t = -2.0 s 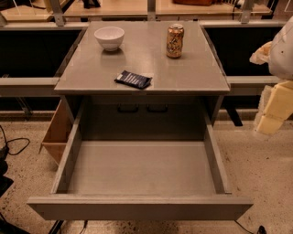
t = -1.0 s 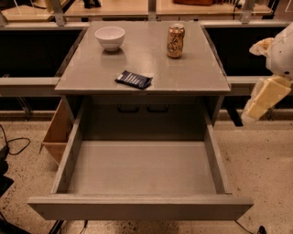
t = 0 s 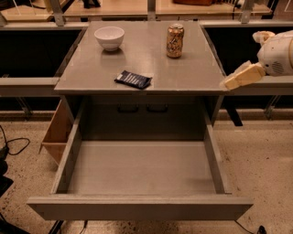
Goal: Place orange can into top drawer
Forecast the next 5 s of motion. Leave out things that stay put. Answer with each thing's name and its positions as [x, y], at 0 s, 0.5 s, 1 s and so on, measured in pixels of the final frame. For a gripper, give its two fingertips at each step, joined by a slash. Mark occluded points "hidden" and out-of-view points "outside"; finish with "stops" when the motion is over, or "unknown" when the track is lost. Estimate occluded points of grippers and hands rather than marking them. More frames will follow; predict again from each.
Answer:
robot gripper with yellow fingers: [222, 85]/[254, 36] [214, 77]/[247, 33] [205, 69]/[241, 31] [196, 61]/[233, 29] [186, 54]/[223, 29] [183, 54]/[218, 29] [175, 54]/[208, 32] [171, 50]/[203, 30] [168, 47]/[201, 28] [165, 43]/[195, 28] [163, 39]/[184, 28]

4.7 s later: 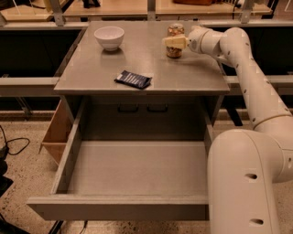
orange can: [175, 41] [175, 41] [175, 40] [179, 34] [190, 19] [203, 11] [211, 19] [207, 21] [181, 49] [150, 85] [132, 109]
robot gripper with yellow fingers: [163, 42]/[193, 28] [163, 38]/[180, 28] [163, 36]/[175, 28] [167, 31]/[179, 22] [176, 15]/[191, 5] [187, 6]/[203, 1] [193, 15]/[210, 3] [189, 17]/[206, 5] [164, 47]/[183, 31] [134, 85]/[154, 67] [117, 107]/[136, 93]

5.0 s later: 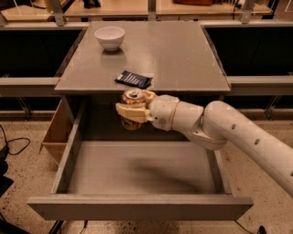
orange can: [132, 109] [129, 121] [126, 132] [125, 137] [125, 140] [126, 142] [127, 143] [128, 144] [129, 146] stops
robot gripper with yellow fingers: [117, 107]/[136, 93] [115, 120]/[132, 105] [112, 134]/[128, 117] [111, 140]/[125, 122] [111, 144]/[126, 125] [113, 145]/[127, 127] [114, 145]/[128, 128] [113, 148]/[129, 126] [113, 157]/[132, 122] [117, 161]/[137, 116] [129, 155]/[147, 104]

